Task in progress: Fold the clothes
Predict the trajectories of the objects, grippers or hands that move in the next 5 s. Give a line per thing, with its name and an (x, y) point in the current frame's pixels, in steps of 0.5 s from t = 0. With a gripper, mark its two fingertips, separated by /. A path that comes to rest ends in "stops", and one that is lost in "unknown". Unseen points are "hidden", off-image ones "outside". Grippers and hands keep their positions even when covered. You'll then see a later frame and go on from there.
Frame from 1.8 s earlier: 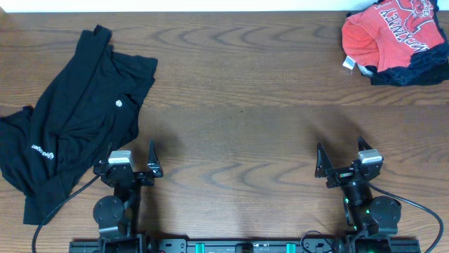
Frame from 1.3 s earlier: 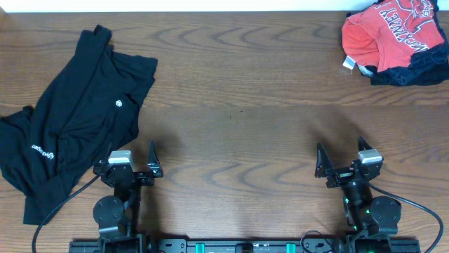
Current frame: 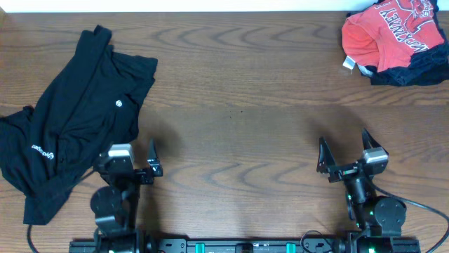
black T-shirt with white logo: (76, 124) (76, 124) (76, 124) (76, 124) (76, 124) (76, 123) (80, 117) (113, 109) (149, 105) (160, 108) (172, 112)
robot's left gripper: (114, 140)/(152, 139) (119, 115)/(157, 117) (133, 115)/(166, 117) (114, 126)/(148, 120) (76, 147)/(104, 128) (68, 158)/(93, 138) (89, 147)/(90, 146) (156, 115)/(156, 115) (220, 121)/(227, 123) (171, 112)/(196, 109) (109, 141)/(136, 126)
robot's right gripper: (322, 137)/(360, 129) (315, 97)/(352, 82) (294, 71)/(321, 62) (280, 83)/(310, 70) (273, 81)/(302, 67) (273, 82)/(302, 69) (274, 82)/(301, 69) (278, 76)/(301, 67) (299, 57)/(323, 54) (300, 59)/(323, 56) (275, 67)/(298, 60)

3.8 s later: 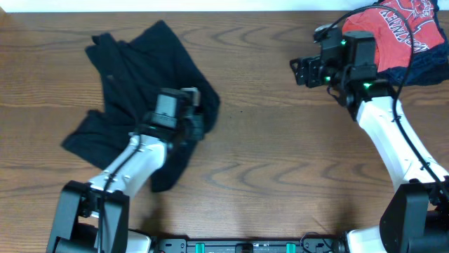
black T-shirt with white logo: (144, 103) (156, 107) (167, 110) (177, 113) (177, 113) (177, 113) (177, 113) (177, 113) (192, 108) (249, 94) (255, 95)
robot's left gripper: (204, 118)/(205, 119) (205, 114)/(221, 115) (124, 135)/(150, 122) (97, 154)/(123, 137) (108, 155)/(108, 155) (90, 169)/(93, 165) (109, 141)/(119, 133) (121, 130)/(132, 124) (119, 130)/(130, 124) (118, 130)/(130, 123) (123, 104)/(139, 100)
robot's right gripper: (293, 61)/(317, 56) (301, 57)/(324, 54) (286, 63)/(309, 58) (266, 72)/(289, 64) (267, 73)/(291, 65) (267, 73)/(290, 64) (239, 110)/(260, 95) (222, 125)/(236, 110) (254, 96)/(254, 96) (303, 76)/(329, 70) (265, 118)/(287, 106)

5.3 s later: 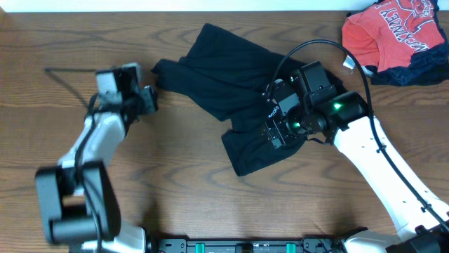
black T-shirt with white logo: (255, 95) (255, 95) (255, 95) (255, 95) (255, 95) (255, 95) (255, 95) (255, 95) (255, 95) (246, 86) (223, 77)
robot's left gripper: (141, 90)/(157, 88) (155, 58)/(170, 58) (149, 64)/(164, 59) (150, 70)/(163, 63) (157, 65)/(160, 63) (150, 64)/(151, 63) (139, 57)/(140, 57) (139, 58)/(140, 58) (139, 65)/(140, 64) (137, 68)/(137, 67) (94, 39)/(95, 39)
robot's right gripper: (261, 134)/(282, 121) (261, 133)/(283, 121) (259, 129)/(282, 116) (258, 130)/(281, 118) (258, 129)/(280, 116) (256, 134)/(278, 122) (243, 161)/(259, 147) (235, 169)/(250, 153) (241, 169)/(250, 161) (245, 124)/(245, 124) (321, 25)/(321, 25)

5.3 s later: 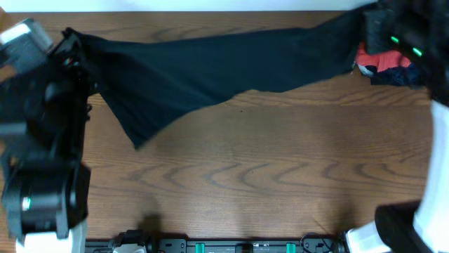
black T-shirt with white logo: (203, 72) (246, 118) (258, 136) (228, 113) (228, 101) (228, 104) (227, 108) stops
robot's left gripper: (72, 40)/(73, 40) (35, 89)/(36, 89) (71, 70)/(72, 69) (111, 48)/(112, 48) (128, 38)/(129, 38) (131, 57)/(132, 56) (132, 78)/(136, 77) (132, 84)/(137, 83) (124, 87)/(140, 82) (116, 94)/(131, 89) (123, 119)/(138, 114)
robot's right gripper: (379, 12)/(379, 12) outside (407, 32)/(407, 32) (330, 7)/(330, 7) (304, 12)/(306, 11) (304, 40)/(306, 39) (305, 57)/(306, 57) (308, 72)/(308, 72) (306, 82)/(314, 81) (309, 66)/(327, 63) (313, 88)/(333, 86)

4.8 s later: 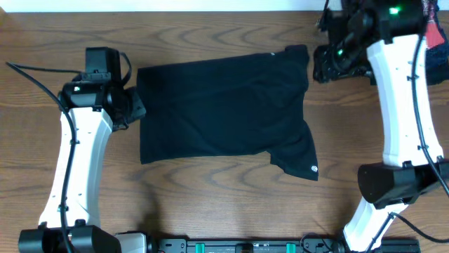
robot's left gripper: (122, 113)/(137, 108) (125, 124)/(140, 119) (134, 144)/(147, 139) (138, 155)/(151, 151) (140, 151)/(151, 147) (142, 145)/(150, 142) (143, 143)/(150, 140) (144, 142)/(149, 140) (147, 161)/(148, 161) (143, 160)/(144, 160) (145, 141)/(145, 141)
robot's right gripper: (314, 78)/(333, 75) (312, 106)/(344, 103) (285, 147)/(308, 145) (276, 166)/(296, 162) (265, 171)/(286, 165) (277, 177)/(299, 173) (282, 177)/(302, 174) (296, 171)/(300, 170) (314, 151)/(314, 151) (308, 124)/(308, 124) (289, 87)/(289, 87)

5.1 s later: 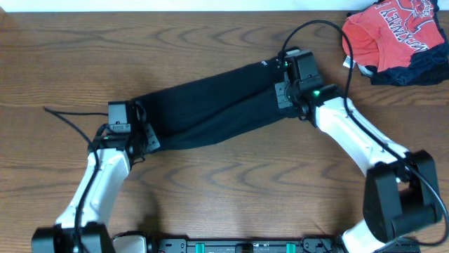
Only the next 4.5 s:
black T-shirt with white logo: (220, 104) (222, 103) (222, 103) (222, 103) (222, 103) (220, 103) (206, 107) (201, 109) (210, 107) (215, 107)
robot's left gripper: (145, 136)/(146, 136) (146, 123)/(148, 122) (131, 120)/(147, 113) (128, 120)/(145, 114) (136, 124)/(153, 118) (145, 119)/(146, 119) (113, 116)/(113, 115) (116, 116)/(116, 115) (160, 96)/(160, 96) (190, 105)/(193, 105)
robot's right gripper: (287, 86)/(287, 86) (289, 84)/(289, 84) (280, 85)/(303, 81) (278, 77)/(310, 65) (280, 80)/(312, 67) (281, 80)/(311, 68) (280, 73)/(300, 65) (260, 89)/(260, 89) (256, 100)/(256, 100) (256, 100)/(256, 100)

